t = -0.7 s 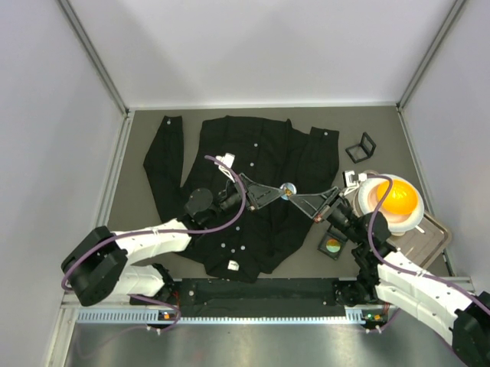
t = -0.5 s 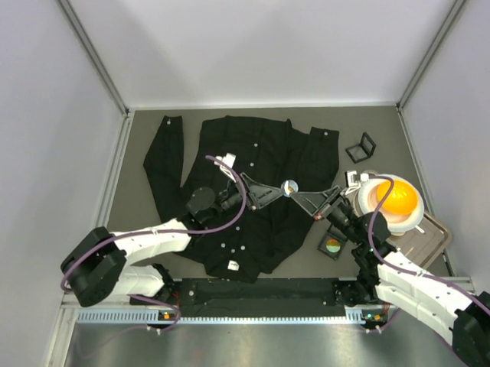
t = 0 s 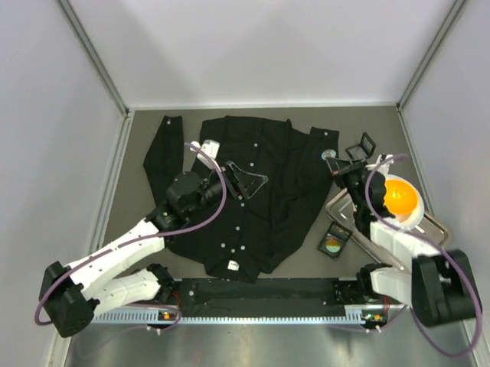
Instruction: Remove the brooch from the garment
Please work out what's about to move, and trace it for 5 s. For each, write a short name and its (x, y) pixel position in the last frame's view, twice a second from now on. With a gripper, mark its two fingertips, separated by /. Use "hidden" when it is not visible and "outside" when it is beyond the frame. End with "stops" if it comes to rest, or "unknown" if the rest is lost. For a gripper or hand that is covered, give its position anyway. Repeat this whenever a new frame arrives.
round blue brooch: (328, 155) (345, 151) (353, 148) (355, 149) (357, 151) stops
left gripper: (268, 177)/(267, 180) (270, 185)/(269, 187) (272, 190)/(271, 192) (273, 192)/(273, 194) stops
right gripper: (328, 158)/(327, 160) (344, 151)/(342, 153) (351, 147)/(350, 149) (352, 148)/(351, 151) (355, 151)/(353, 153) (357, 154)/(355, 156) (358, 155)/(356, 158) (358, 155)/(355, 158) (359, 153)/(355, 156) (362, 152)/(356, 156) (364, 150)/(353, 157)

